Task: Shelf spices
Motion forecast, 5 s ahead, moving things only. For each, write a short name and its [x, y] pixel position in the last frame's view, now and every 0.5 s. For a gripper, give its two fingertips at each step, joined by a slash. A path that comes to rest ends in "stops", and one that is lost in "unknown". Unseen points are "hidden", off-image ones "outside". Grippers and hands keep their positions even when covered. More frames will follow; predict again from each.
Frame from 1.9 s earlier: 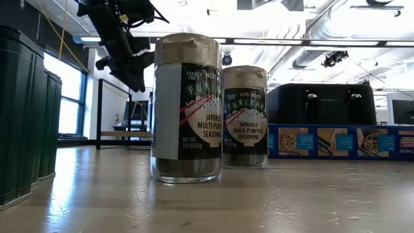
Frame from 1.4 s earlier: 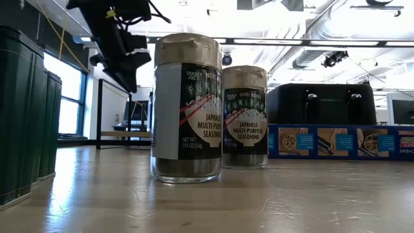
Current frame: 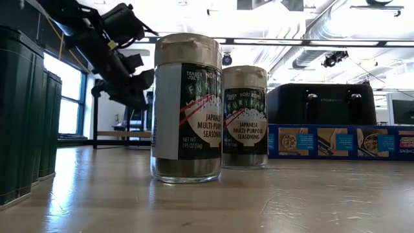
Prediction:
glass spice jar: [153, 111] [150, 112] [147, 112] [147, 112] [147, 112] [147, 112] [145, 112] [143, 112] hidden hidden hidden
robot's left gripper: [141, 109]/[146, 109] [142, 109]/[147, 108] [153, 76]/[157, 75] [152, 88]/[158, 87] [146, 89]/[154, 89] [143, 94]/[152, 96] [144, 101]/[153, 102] [144, 100]/[150, 100] [141, 87]/[139, 85] [163, 83]/[157, 83] [168, 89]/[162, 90]

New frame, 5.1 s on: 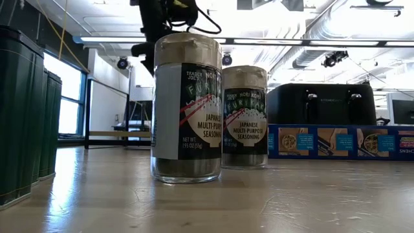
robot's left gripper: [171, 88]/[164, 90] [169, 87]/[162, 90] [175, 80]/[172, 80] [179, 88]/[179, 88] [174, 93]/[174, 93] [168, 94]/[168, 94] [171, 89]/[171, 89] [145, 85]/[145, 85] [135, 110]/[135, 110] [154, 111]/[154, 111] [155, 109]/[155, 109]

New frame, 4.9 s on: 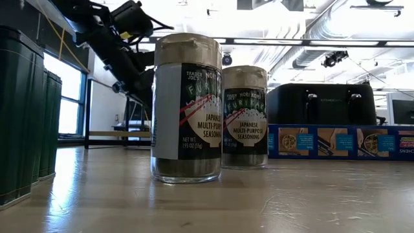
robot's left gripper: [157, 109]/[157, 109] [152, 104]/[152, 104] [138, 73]/[138, 73] [122, 96]/[122, 96] [117, 80]/[117, 80] [117, 81]/[117, 81] [120, 81]/[120, 81] [121, 81]/[121, 81] stops
robot's right gripper: outside outside [224, 0]/[230, 11] [172, 27]/[180, 38] [155, 75]/[162, 76] [160, 87]/[166, 88] [156, 86]/[161, 88] [155, 85]/[159, 87] [157, 91]/[163, 92] [155, 89]/[157, 90] [152, 79]/[155, 81]

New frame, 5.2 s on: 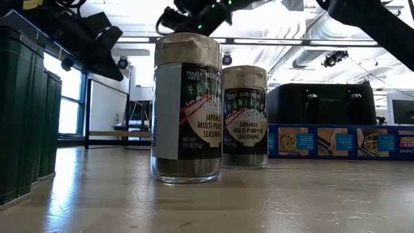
robot's left gripper: [123, 78]/[123, 78] [135, 68]/[135, 68] [151, 85]/[151, 85] [158, 100]/[158, 100] [163, 111]/[163, 111] [167, 107]/[167, 107] [168, 105]/[168, 105] [168, 92]/[168, 92] [175, 52]/[175, 52] [147, 85]/[147, 85] [129, 91]/[129, 91]
robot's right gripper: [157, 67]/[158, 70] [209, 64]/[206, 68] [237, 33]/[237, 37] [242, 36]/[243, 40] [241, 35]/[242, 39] [241, 35]/[243, 39] [241, 35]/[242, 39] [241, 35]/[242, 39] [239, 33]/[241, 37] stops

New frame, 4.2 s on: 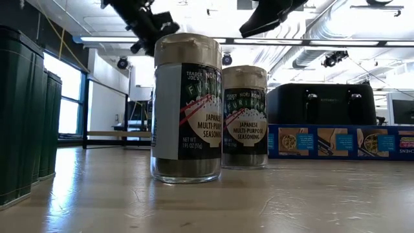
robot's left gripper: [174, 66]/[174, 66] [150, 76]/[150, 76] [126, 103]/[126, 103] [140, 107]/[140, 107] [145, 106]/[145, 106] [146, 106]/[146, 106] [150, 102]/[150, 102] [154, 67]/[154, 67] [200, 2]/[200, 2] outside [8, 51]/[5, 19]
robot's right gripper: [239, 33]/[241, 37] [238, 32]/[240, 36] [238, 31]/[240, 36] [238, 31]/[240, 36] [238, 31]/[240, 36] [238, 32]/[240, 36] [239, 33]/[241, 37] [249, 8]/[237, 19] [270, 10]/[246, 27] [276, 18]/[251, 29] [277, 17]/[251, 29]

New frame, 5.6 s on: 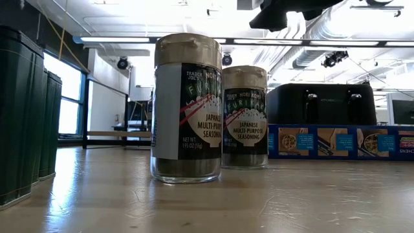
green black pepper tin: [33, 124] [80, 127] [96, 128] [105, 128] [107, 128] [113, 124] [115, 102] [117, 80] [139, 57] [144, 79] [146, 110]
green spice tin: [14, 123] [31, 122] stops
robot's left gripper: outside [23, 118]/[18, 116] [76, 117]/[70, 120] [77, 130]/[46, 128] [120, 106]/[83, 99] [140, 101]/[107, 91] [136, 113]/[113, 109] [129, 71]/[120, 67] [144, 50]/[141, 49] [148, 74]/[146, 75] [153, 105]/[150, 105]
robot's right gripper: [276, 9]/[251, 25] [275, 7]/[249, 23] [276, 9]/[250, 25] [275, 9]/[250, 25] [275, 8]/[250, 25] [275, 7]/[250, 25] [277, 10]/[251, 27] [277, 10]/[251, 27] [275, 7]/[250, 25] [270, 3]/[247, 21] [263, 13]/[249, 36]

